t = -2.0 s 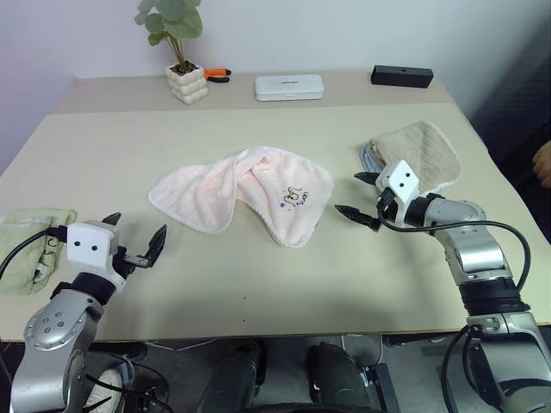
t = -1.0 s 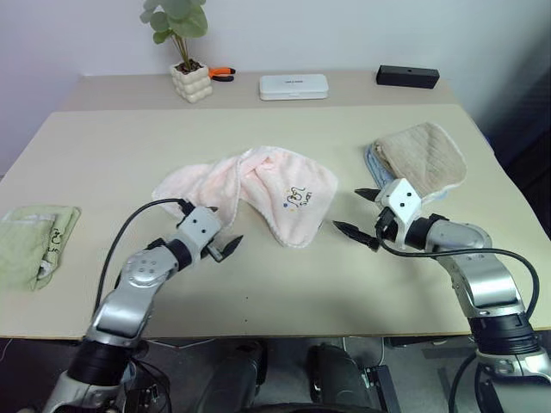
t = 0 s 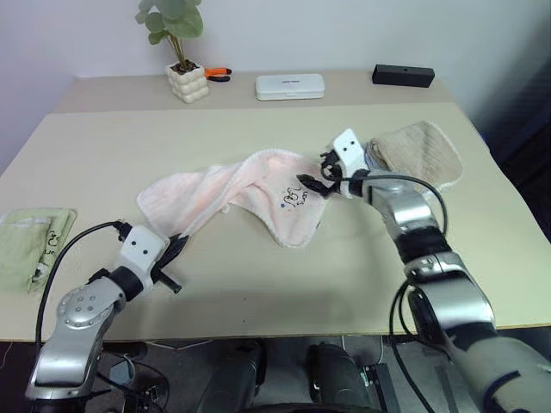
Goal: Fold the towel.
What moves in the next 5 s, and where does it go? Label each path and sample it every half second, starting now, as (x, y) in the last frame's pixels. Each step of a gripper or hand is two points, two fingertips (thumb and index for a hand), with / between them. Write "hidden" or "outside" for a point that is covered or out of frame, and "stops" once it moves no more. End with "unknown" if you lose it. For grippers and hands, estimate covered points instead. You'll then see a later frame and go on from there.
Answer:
pink towel: (237, 194) (229, 198) (231, 199) (237, 204) (237, 205) (229, 169) (205, 76) (231, 225) (231, 231) (232, 230) (234, 226)
left gripper: (182, 233)/(189, 236) (181, 245)/(188, 247) (172, 243)/(180, 245) (155, 238)/(163, 241) (166, 237)/(174, 240) (128, 179)/(137, 181) (36, 25)/(46, 27) (89, 235)/(97, 238) (100, 231)/(108, 234) (91, 220)/(110, 227) (77, 214)/(110, 225)
right gripper: (320, 157)/(296, 176) (316, 162)/(302, 176) (316, 174)/(314, 177) (335, 190)/(329, 202) (334, 195)/(326, 210) (343, 152)/(339, 158) (362, 28)/(360, 35) (362, 210)/(357, 218) (350, 197)/(347, 202) (352, 176)/(344, 190) (360, 154)/(347, 181)

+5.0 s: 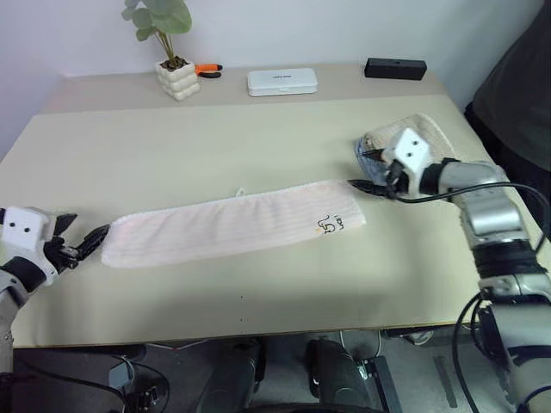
pink towel: (234, 226) (234, 226) (234, 226) (240, 226) (268, 225) (247, 229) (245, 229) (244, 229) (243, 230) (241, 234) (241, 235)
left gripper: (77, 214)/(110, 225) (215, 221)/(236, 246) (232, 231)/(253, 256) (232, 233)/(253, 258) (235, 236)/(256, 260) (233, 236)/(254, 259) (229, 236)/(252, 258) (219, 240)/(243, 259) (198, 247)/(222, 260) (182, 246)/(188, 253) (155, 252)/(158, 259)
right gripper: (360, 154)/(347, 181) (366, 216)/(342, 225) (336, 213)/(338, 219) (350, 210)/(351, 215) (367, 204)/(369, 208) (288, 224)/(282, 233) (288, 212)/(275, 236) (288, 202)/(286, 206) (279, 201)/(275, 214) (263, 197)/(257, 237) (261, 200)/(254, 245)

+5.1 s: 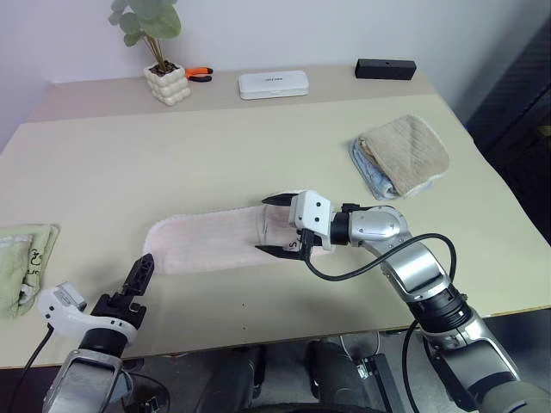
pink towel: (241, 235) (241, 233) (226, 229) (214, 224) (243, 227) (249, 231) (249, 231) (249, 232) (248, 233) (251, 233) (218, 218)
left gripper: (149, 254)/(152, 261) (159, 246)/(161, 252) (142, 222)/(144, 227) (153, 200)/(156, 205) (263, 234)/(269, 239) (262, 233)/(269, 240) (220, 214)/(224, 219) (228, 221)/(229, 226) (224, 226)/(222, 233) (225, 232)/(220, 240) (198, 224)/(196, 228)
right gripper: (261, 201)/(254, 246) (258, 202)/(252, 247) (266, 198)/(258, 243) (280, 194)/(270, 237) (295, 196)/(285, 236) (298, 199)/(291, 230) (294, 199)/(292, 207) (274, 207)/(271, 221) (278, 210)/(272, 240) (282, 212)/(272, 254) (281, 209)/(270, 251)

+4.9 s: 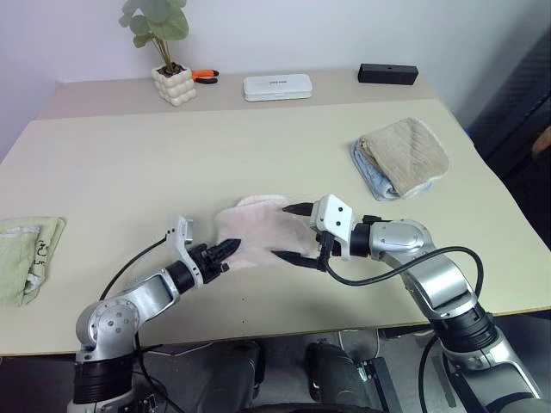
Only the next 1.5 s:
pink towel: (263, 232) (39, 162) (22, 248) (30, 247)
left gripper: (241, 239)/(238, 244) (23, 164)/(28, 167) (0, 262)/(3, 268) outside
human hand: (533, 148)/(534, 157) (513, 139)/(517, 149) (464, 121)/(468, 128) (455, 117)/(461, 122)

